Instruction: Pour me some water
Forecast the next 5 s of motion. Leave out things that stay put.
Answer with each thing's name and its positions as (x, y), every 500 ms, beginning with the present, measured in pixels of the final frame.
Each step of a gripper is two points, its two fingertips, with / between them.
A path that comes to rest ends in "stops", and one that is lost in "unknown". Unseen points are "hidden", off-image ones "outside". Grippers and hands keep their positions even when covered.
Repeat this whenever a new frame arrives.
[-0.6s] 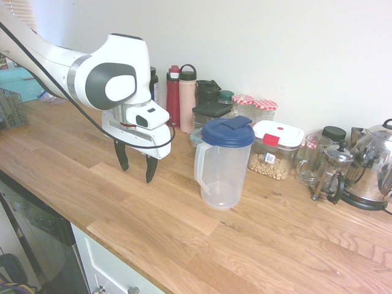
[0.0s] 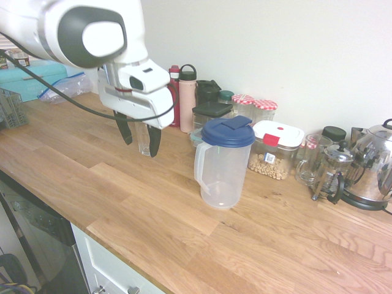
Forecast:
clear pitcher with blue lid: (224, 162) (224, 162) (224, 162) (224, 162) (223, 160) (222, 159) (208, 154) (183, 140) (154, 123) (158, 122) (160, 123)
white robot gripper with black fingers: (129, 145)/(153, 157) (149, 151)/(174, 164) (170, 157)/(195, 171) (190, 162)/(215, 177) (195, 163)/(212, 174) (199, 164)/(209, 171) (186, 156)/(195, 160) (164, 135)/(175, 138) (142, 110)/(154, 112) (148, 104)/(159, 100) (152, 104)/(161, 97)

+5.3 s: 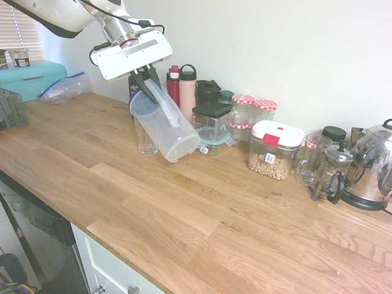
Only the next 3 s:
clear pitcher with blue lid: (164, 122) (162, 111) (160, 101) (188, 118) (215, 136) (232, 150) (227, 159)
white robot gripper with black fingers: (156, 103)/(164, 96) (151, 92)/(162, 92) (146, 80)/(160, 89) (167, 108)/(180, 115) (188, 135)/(200, 142) (202, 156)/(211, 162) (198, 163)/(206, 170)

